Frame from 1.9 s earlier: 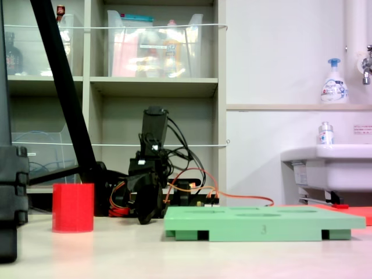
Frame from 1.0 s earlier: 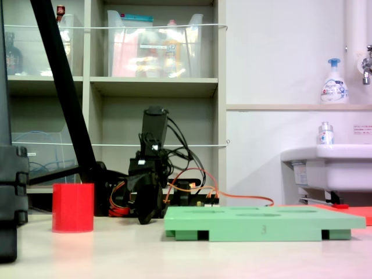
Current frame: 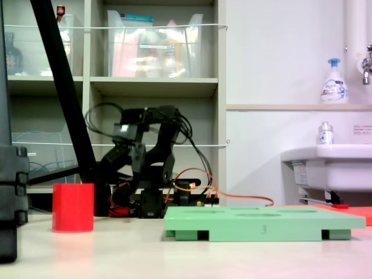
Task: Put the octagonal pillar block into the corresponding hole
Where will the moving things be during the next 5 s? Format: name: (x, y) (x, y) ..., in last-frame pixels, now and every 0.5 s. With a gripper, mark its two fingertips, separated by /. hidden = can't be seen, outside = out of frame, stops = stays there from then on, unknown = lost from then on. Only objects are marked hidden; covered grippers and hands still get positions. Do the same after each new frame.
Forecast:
red octagonal pillar block: (73, 208) (73, 208) (73, 208) (73, 208) (76, 207) (78, 205) (121, 174) (165, 143) (206, 161) (231, 179) (241, 184)
black robot gripper: (95, 185)/(127, 199) (62, 151)/(115, 181) (44, 169)/(106, 201) (30, 183)/(103, 213) (48, 195)/(102, 208) (54, 193)/(103, 203) (100, 163)/(148, 171) (147, 134)/(192, 138) (186, 155)/(232, 154) (209, 172)/(257, 171) (217, 177)/(267, 174)

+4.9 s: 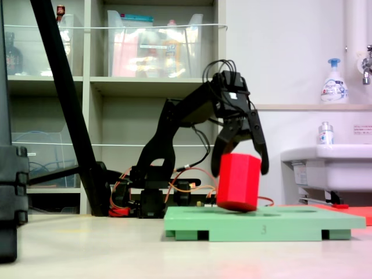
red octagonal pillar block: (239, 183) (251, 188) (255, 189) (259, 187) (262, 185) (259, 188) (259, 194) (261, 203) (261, 207) (260, 209) (258, 211)
black robot gripper: (215, 176)/(264, 174) (226, 180)/(276, 172) (229, 179)/(280, 170) (233, 176)/(283, 168) (236, 173)/(287, 166) (233, 175)/(284, 170) (233, 182)/(285, 178) (236, 192)/(288, 188) (214, 172)/(263, 176) (155, 114)/(198, 136) (96, 56)/(134, 96)

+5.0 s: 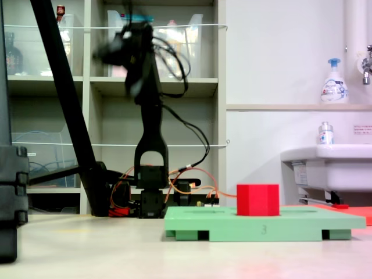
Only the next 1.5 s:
black robot gripper: (96, 56)/(134, 96) (140, 194)/(148, 202) (150, 222)/(153, 223) (151, 222)/(154, 223)

